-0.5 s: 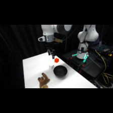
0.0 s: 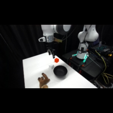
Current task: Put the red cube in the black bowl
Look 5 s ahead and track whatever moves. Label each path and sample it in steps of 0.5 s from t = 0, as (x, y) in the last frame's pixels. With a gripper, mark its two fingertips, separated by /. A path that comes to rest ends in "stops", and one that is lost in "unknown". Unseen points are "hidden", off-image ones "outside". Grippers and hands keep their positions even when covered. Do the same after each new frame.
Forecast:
red cube: (57, 60) (57, 60) (57, 60) (57, 60) (57, 60) (57, 60) (57, 60) (57, 60) (56, 60) (57, 59) (57, 57)
gripper: (50, 55)/(54, 58) (50, 50)/(54, 52) (52, 50)/(55, 51) (52, 52)/(55, 54) (53, 55)/(56, 56) (54, 56)/(57, 58) (55, 59)/(58, 60) (55, 60)/(57, 61) (55, 60)/(57, 61) (55, 58)/(56, 59) (55, 57)/(57, 58)

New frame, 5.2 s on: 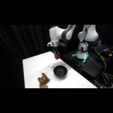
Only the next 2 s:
red cube: (57, 57) (59, 61) (60, 66) (60, 70) (61, 73)
gripper: (56, 57)/(58, 59) (59, 61)/(62, 62) (58, 65)/(60, 67) (57, 67)/(60, 70) (57, 65)/(61, 69)

